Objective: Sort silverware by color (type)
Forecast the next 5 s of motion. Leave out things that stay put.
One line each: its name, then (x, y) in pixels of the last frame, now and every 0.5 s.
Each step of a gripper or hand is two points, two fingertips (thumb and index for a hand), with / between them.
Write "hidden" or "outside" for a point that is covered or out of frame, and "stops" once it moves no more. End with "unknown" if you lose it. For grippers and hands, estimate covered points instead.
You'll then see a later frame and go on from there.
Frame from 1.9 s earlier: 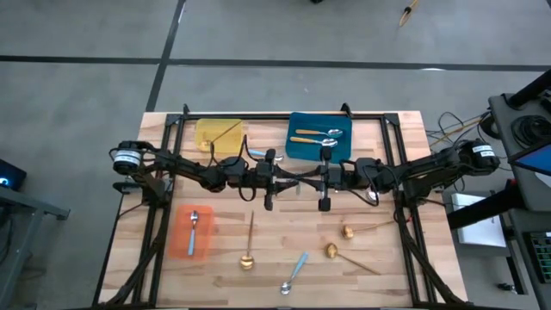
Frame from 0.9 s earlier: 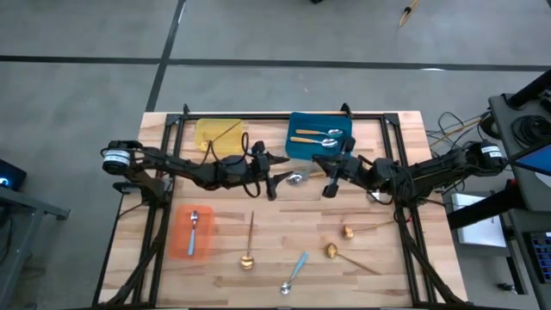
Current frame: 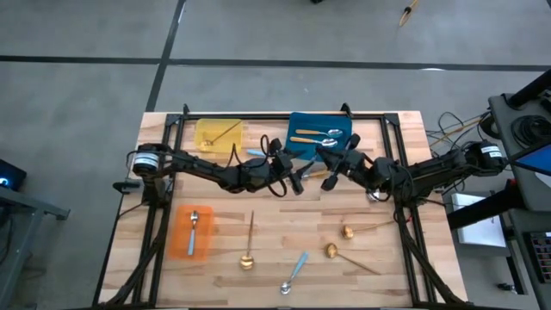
blue-handled spoon: (307, 170) (307, 170) (307, 169) (304, 166) (283, 168) (232, 194) (200, 228) (193, 232) (196, 233) (196, 233) hidden
hand on the left: outside outside outside outside outside outside outside (37, 39)/(36, 45) (25, 103)/(23, 110) outside outside
hand on the right: outside outside outside outside outside outside outside (114, 49)/(121, 52) (110, 88)/(117, 89) (80, 168)/(87, 166) (77, 227)/(86, 226)
robot's left gripper: (308, 150)/(313, 160) (315, 146)/(320, 155) (317, 150)/(318, 152) (316, 152)/(316, 153) (288, 157)/(288, 158) (233, 196)/(233, 196) (204, 222)/(205, 223) (198, 227)/(199, 227) (200, 229)/(201, 229) stops

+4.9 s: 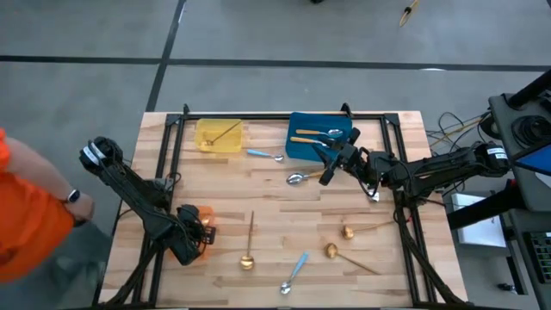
robot's left gripper: (201, 231)/(202, 231) (201, 232)/(203, 232) (201, 232)/(203, 233) (200, 235)/(207, 237) (214, 220)/(219, 224) (232, 218)/(233, 222) (240, 210)/(240, 211) (237, 190)/(237, 190) (247, 176)/(247, 176) (246, 156)/(246, 156) (246, 155)/(246, 155)
robot's right gripper: (312, 145)/(316, 139) (312, 145)/(316, 139) (312, 145)/(316, 139) (312, 145)/(316, 139) (312, 145)/(316, 139) (312, 145)/(315, 140) (310, 161)/(311, 160) (310, 162)/(311, 161) (313, 162)/(313, 160) (307, 166)/(308, 164) (304, 173)/(304, 171)

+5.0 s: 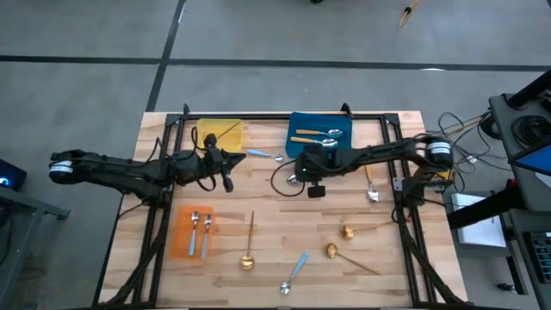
wooden-handled spoon: (310, 176) hidden hidden hidden hidden hidden hidden (279, 180) (277, 176) (275, 173) (274, 167)
robot's left gripper: (246, 155)/(246, 155) (245, 156)/(245, 156) (245, 156)/(245, 156) (245, 156)/(245, 156) (245, 156)/(245, 156) (248, 161)/(248, 161) (256, 165)/(256, 165) (267, 172)/(267, 175) (283, 176)/(284, 186) (288, 183)/(288, 184) (284, 176)/(284, 177)
robot's right gripper: (304, 173)/(304, 171) (302, 176)/(302, 174) (302, 178)/(302, 173) (303, 181)/(302, 174) (302, 181)/(302, 181) (296, 188)/(296, 188) (280, 187)/(280, 187) (276, 180)/(276, 180) (274, 175)/(274, 175) (274, 177)/(274, 177) (277, 173)/(278, 168)

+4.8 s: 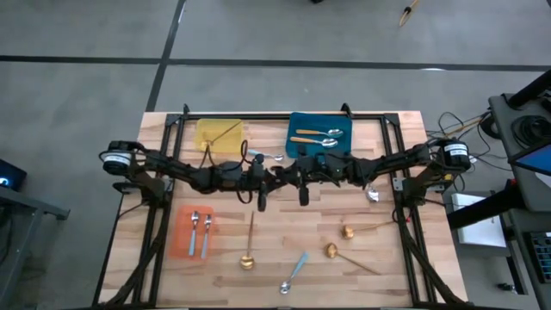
wooden-handled spoon: (274, 171) (274, 162) (275, 163) (273, 176) (276, 176) (280, 177) (280, 180) (280, 179) (282, 171) (299, 142) (310, 126)
robot's left gripper: (287, 181)/(287, 181) (277, 162)/(278, 162) (280, 167)/(280, 167) (271, 189)/(271, 190) (278, 187)/(278, 188) (282, 182)/(282, 183) (278, 186)/(278, 186) (278, 185)/(279, 186) (275, 174)/(277, 182) (259, 156)/(263, 166) (264, 164)/(268, 174)
robot's right gripper: (275, 176)/(275, 174) (284, 161)/(287, 153) (278, 165)/(282, 156) (290, 178)/(290, 168) (286, 175)/(286, 164) (279, 179)/(279, 168) (278, 177)/(278, 170) (277, 173)/(277, 173) (283, 162)/(283, 162) (299, 130)/(299, 130) (321, 117)/(321, 117)

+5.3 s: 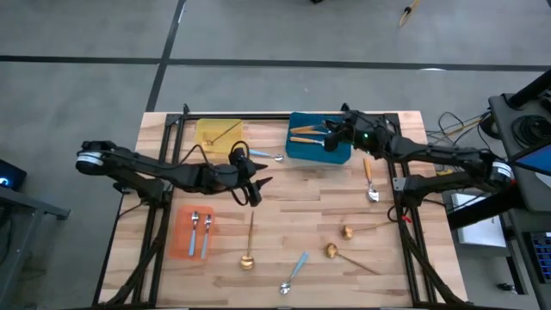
wooden-handled spoon: (314, 127) (316, 126) (317, 125) (316, 123) (316, 126) (317, 127) (317, 130) (320, 131) (320, 132) (316, 133) (315, 140)
robot's left gripper: (268, 166)/(272, 176) (271, 166)/(276, 176) (272, 166)/(276, 175) (271, 163)/(276, 172) (271, 162)/(276, 171) (269, 159)/(275, 168) stops

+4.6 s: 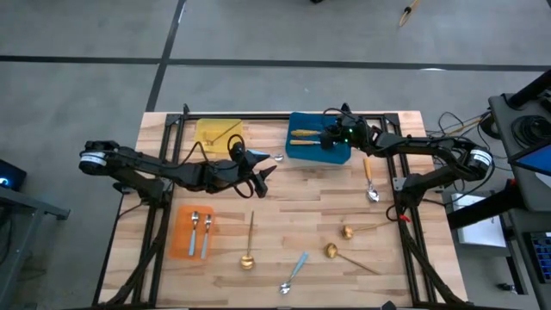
robot's left gripper: (270, 156)/(276, 165) (270, 156)/(276, 165) (270, 156)/(276, 165) (267, 159)/(272, 168) (264, 161)/(269, 171) (263, 163)/(268, 172) (265, 170)/(269, 179) (265, 186)/(269, 196) (265, 190)/(269, 201) stops
robot's right gripper: (326, 126)/(328, 125) (325, 126)/(328, 125) (325, 126)/(328, 124) (314, 139)/(315, 138) (304, 166)/(305, 164) (318, 184)/(319, 182) (320, 195)/(321, 192) (335, 198)/(336, 195) (355, 214)/(355, 211) (363, 228)/(362, 224) (361, 233)/(361, 225)

